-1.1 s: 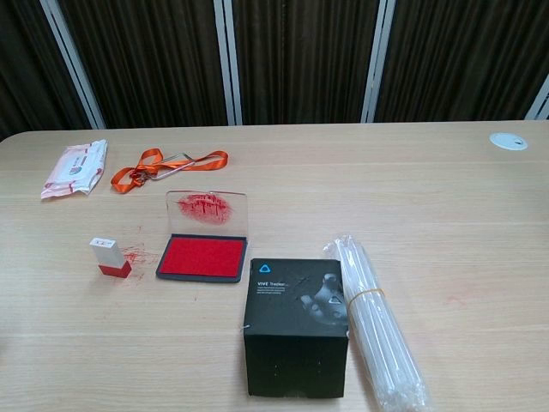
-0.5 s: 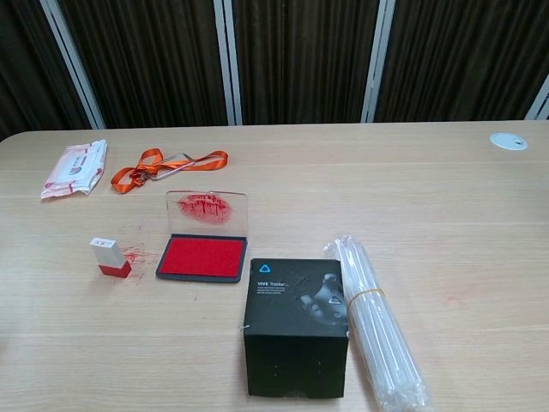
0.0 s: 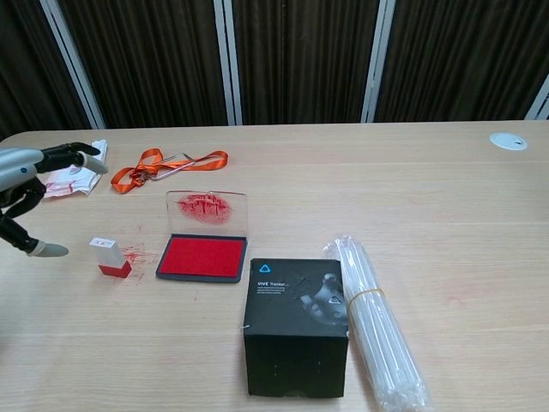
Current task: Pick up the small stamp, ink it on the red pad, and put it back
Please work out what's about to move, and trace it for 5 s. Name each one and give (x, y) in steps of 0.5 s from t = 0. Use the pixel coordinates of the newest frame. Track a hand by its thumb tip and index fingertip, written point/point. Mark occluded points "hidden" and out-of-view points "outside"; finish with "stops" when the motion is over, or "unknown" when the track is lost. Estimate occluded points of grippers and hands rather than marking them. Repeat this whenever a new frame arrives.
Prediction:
small white stamp with red base: (111, 257) (111, 257) (111, 257) (111, 257) (111, 257) (108, 255) (118, 241) (157, 223) (191, 233) (194, 239) (193, 239)
silver and black robot hand: (67, 251)/(106, 171) (97, 251)/(125, 202) (107, 250)/(127, 222) (109, 256)/(125, 233) (112, 254)/(123, 239) (110, 251)/(118, 239) (121, 235)/(126, 225) (161, 217)/(165, 207) (195, 227)/(199, 217) (199, 237)/(202, 226) (199, 238)/(201, 227)

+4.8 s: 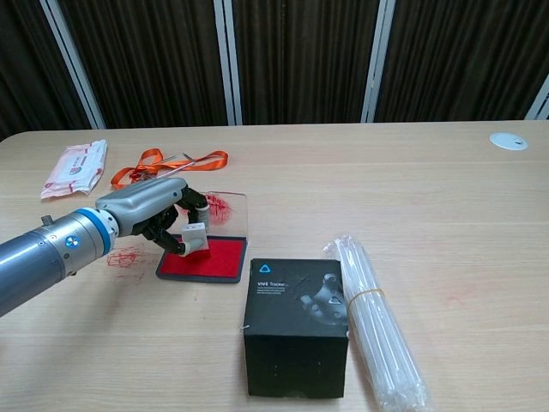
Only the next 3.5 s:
small white stamp with red base: (196, 241) (190, 235) (167, 204) (116, 222) (110, 238) (124, 245) stops
silver and black robot hand: (202, 242)/(204, 231) (195, 233)/(197, 222) (172, 202)/(176, 191) (121, 219)/(125, 209) (111, 238)/(117, 225) (110, 253)/(124, 223) (83, 234)/(105, 172) (7, 192)/(26, 82)

